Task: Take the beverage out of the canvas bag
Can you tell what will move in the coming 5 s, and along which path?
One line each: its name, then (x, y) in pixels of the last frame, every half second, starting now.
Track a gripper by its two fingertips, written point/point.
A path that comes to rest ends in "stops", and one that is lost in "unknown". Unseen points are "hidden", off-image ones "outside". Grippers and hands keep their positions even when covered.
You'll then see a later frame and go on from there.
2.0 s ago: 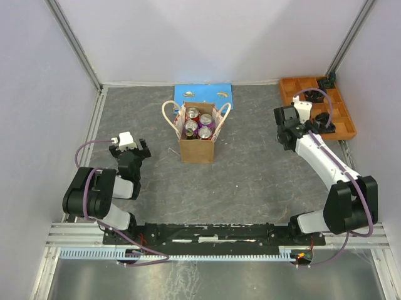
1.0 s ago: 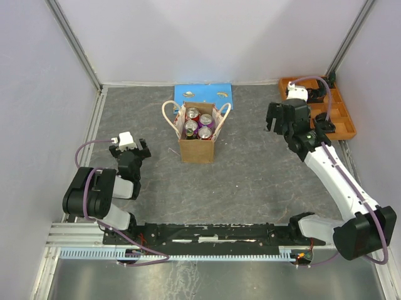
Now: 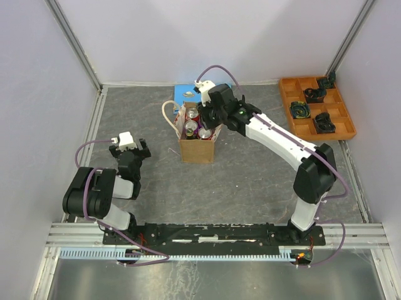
red soda can: (205, 138) (205, 138) (205, 138) (205, 138) (205, 137) (207, 129) hidden hidden (264, 120) (260, 125) (261, 127)
robot's right gripper: (200, 123)/(206, 120) (199, 139)/(215, 129) (198, 142)/(214, 131) (198, 141)/(212, 132) (199, 141)/(211, 133) (201, 129)/(213, 121) (218, 84)/(236, 76) (277, 81)/(295, 82) (260, 114)/(276, 114) (256, 120)/(271, 122) (252, 120)/(272, 122)

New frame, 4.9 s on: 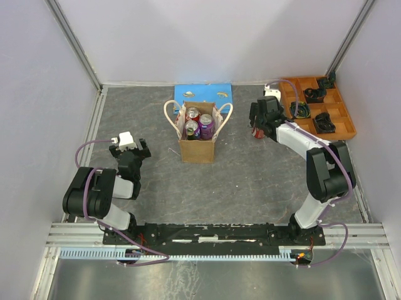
robot's right gripper: (253, 121)/(271, 123) (255, 107)/(276, 110) (219, 85)/(240, 80) (200, 99)/(210, 94) (197, 117)/(210, 111) (198, 120)/(212, 113) (199, 122)/(214, 116) (199, 126)/(214, 119) (199, 127)/(212, 121) (200, 122)/(213, 115) (221, 78)/(240, 71)

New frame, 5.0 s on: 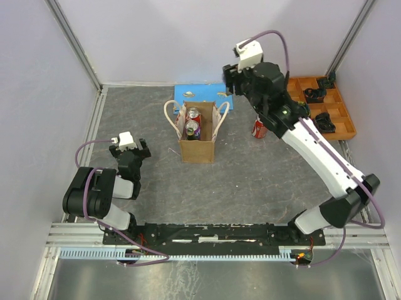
purple soda can: hidden hidden (241, 119) (239, 126) stops
robot's right gripper: (226, 76)/(245, 68) (247, 88)/(265, 84) (233, 115)/(248, 110) (232, 123)/(246, 119) (231, 125)/(246, 122) (231, 125)/(246, 122) (234, 108)/(253, 104) (221, 76)/(242, 71) (197, 94)/(204, 91) (190, 110)/(199, 107) (187, 118)/(202, 112)

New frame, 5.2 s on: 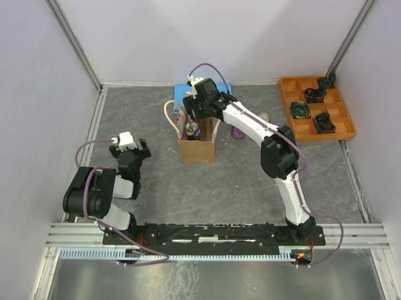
red soda can: (194, 119) (194, 119) (194, 119) (194, 119) (195, 110) (203, 98) (216, 88) hidden (267, 148) (263, 146) (264, 144)
robot's right gripper: (188, 119)/(203, 113) (186, 118)/(201, 113) (187, 118)/(200, 113) (186, 118)/(200, 113) (186, 116)/(199, 110) (187, 93)/(202, 86) (231, 80)/(250, 75) (264, 132)/(282, 130) (259, 142)/(275, 142) (257, 140)/(272, 142) (257, 139)/(278, 142)

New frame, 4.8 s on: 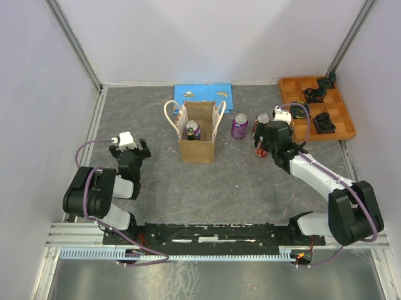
robot's right gripper: (255, 139)/(276, 142) (258, 120)/(280, 124) (216, 85)/(237, 79) (185, 108)/(202, 99) (181, 128)/(198, 117) (181, 128)/(198, 118) (181, 128)/(198, 118) (180, 111)/(199, 102) (186, 116)/(202, 108) (183, 121)/(199, 113) (182, 127)/(198, 119)

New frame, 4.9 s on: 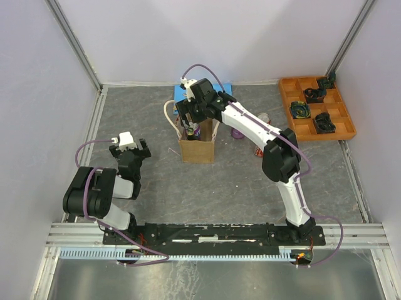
purple soda can: (193, 132) (193, 132) (194, 132) (198, 130) (199, 105) (229, 94) (249, 117) (244, 138) (240, 144) stops
robot's right gripper: (181, 125)/(198, 117) (185, 132)/(201, 124) (186, 132)/(198, 125) (189, 128)/(202, 121) (190, 105)/(204, 96) (220, 87)/(238, 80) (244, 110)/(263, 107) (234, 134)/(250, 130) (231, 139)/(247, 137) (233, 142)/(248, 140) (232, 135)/(254, 132)

